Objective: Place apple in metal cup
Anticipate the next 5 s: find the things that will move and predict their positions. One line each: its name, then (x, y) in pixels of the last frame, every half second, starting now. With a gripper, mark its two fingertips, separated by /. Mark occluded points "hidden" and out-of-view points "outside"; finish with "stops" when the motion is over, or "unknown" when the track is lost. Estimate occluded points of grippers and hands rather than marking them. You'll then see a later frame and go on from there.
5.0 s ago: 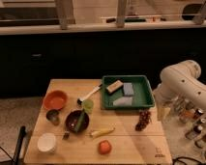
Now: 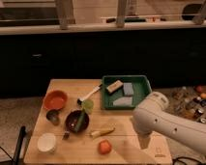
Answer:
robot's right gripper: (143, 148)/(131, 122) (137, 149)/(125, 123) (133, 150)/(120, 125) (129, 151)/(115, 126) (127, 151)/(112, 127) (125, 150)/(109, 127) (124, 149)/(108, 127) (124, 148)/(107, 127) (123, 148)/(106, 128) (123, 149)/(105, 129) (122, 150)/(105, 129)

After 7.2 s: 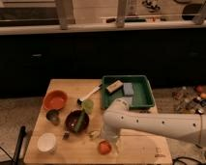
red apple: (105, 147) (105, 147) (105, 147) (105, 147) (105, 148) (106, 147) (107, 146) (108, 144) (108, 142) (109, 141) (110, 140)
robot's right gripper: (116, 153)/(94, 141) (115, 153)/(93, 144) (116, 154)/(93, 146) (112, 154)/(96, 150) (105, 152)/(102, 152) (105, 152)/(103, 151) (105, 151)/(104, 150) (107, 148)/(105, 148) (107, 146)/(106, 145) (107, 144)/(105, 144) (114, 146)/(102, 143)

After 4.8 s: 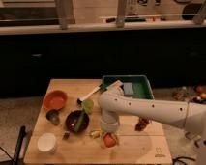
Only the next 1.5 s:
red apple: (110, 140) (110, 139) (109, 140) (104, 144)
robot's right gripper: (111, 145)/(104, 143) (120, 146)/(99, 140) (123, 145)/(99, 138) (124, 145)/(100, 137)

